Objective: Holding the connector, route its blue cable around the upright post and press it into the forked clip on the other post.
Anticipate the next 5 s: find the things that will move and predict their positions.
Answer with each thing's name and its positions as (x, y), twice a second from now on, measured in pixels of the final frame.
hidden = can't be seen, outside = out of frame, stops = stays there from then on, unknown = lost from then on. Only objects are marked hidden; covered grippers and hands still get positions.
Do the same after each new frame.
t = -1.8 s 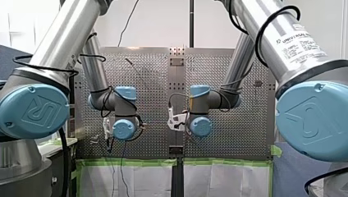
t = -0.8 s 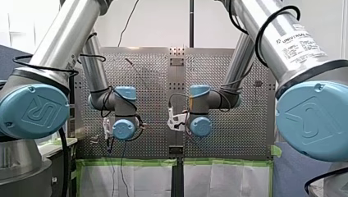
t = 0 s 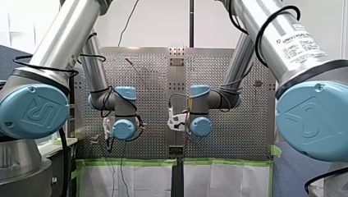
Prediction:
robot's left gripper: (137, 120) (137, 120) (137, 120) (137, 120) (137, 120) (137, 120) (137, 120) (137, 120) (137, 120) (132, 127) (125, 134)

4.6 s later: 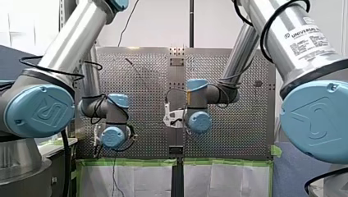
thin blue cable with connector: (125, 150) (124, 149) (126, 145) (122, 138) (123, 132) (124, 126) (125, 119) (122, 114) (123, 113) (123, 116) (122, 118)
robot's left gripper: (129, 132) (124, 134) (123, 124) (124, 113) (124, 101) (123, 81) (118, 62) (113, 45) (116, 44) (111, 41) (107, 47)
robot's right gripper: (182, 114) (183, 117) (184, 101) (184, 84) (180, 61) (175, 57) (172, 51) (172, 40) (172, 40) (169, 45) (170, 49)

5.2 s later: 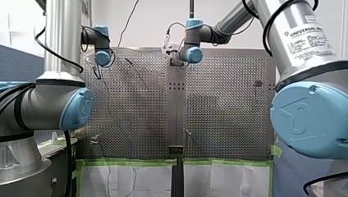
thin blue cable with connector: (122, 119) (122, 122) (125, 124) (129, 126) (134, 127) (135, 128) (136, 130) (137, 130) (138, 130) stops
robot's left gripper: (107, 52) (111, 59) (116, 70) (119, 71) stops
robot's right gripper: (171, 51) (176, 55) (178, 66) (175, 81) (171, 102) (174, 123) (181, 142) (191, 153) (200, 166) (214, 184) (215, 194)

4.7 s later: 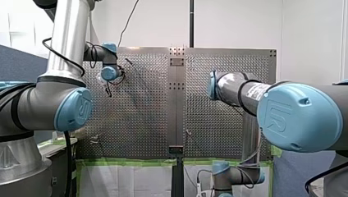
thin blue cable with connector: (140, 131) (141, 130) (141, 128) (142, 126) (143, 123) stops
robot's left gripper: (120, 71) (120, 71) (120, 71) (119, 71) (119, 71) (119, 71) (118, 73) (119, 77) (111, 76) (108, 58) (111, 35)
robot's right gripper: (215, 193) (215, 190) (218, 179) (224, 166) (232, 146) (227, 139) (221, 139) stops

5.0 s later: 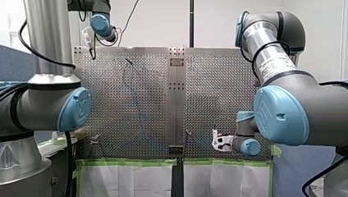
robot's left gripper: (111, 36) (124, 36) (131, 48) (130, 52) (126, 54) (120, 54) (120, 54) (121, 54) (129, 52) (135, 60) (132, 76)

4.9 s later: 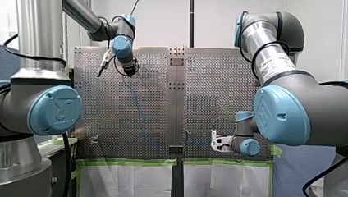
robot's left gripper: (132, 73) (136, 79) (134, 74) (135, 71) (130, 74) (132, 73) (131, 74) (132, 73) (130, 75) (135, 74) (135, 82)

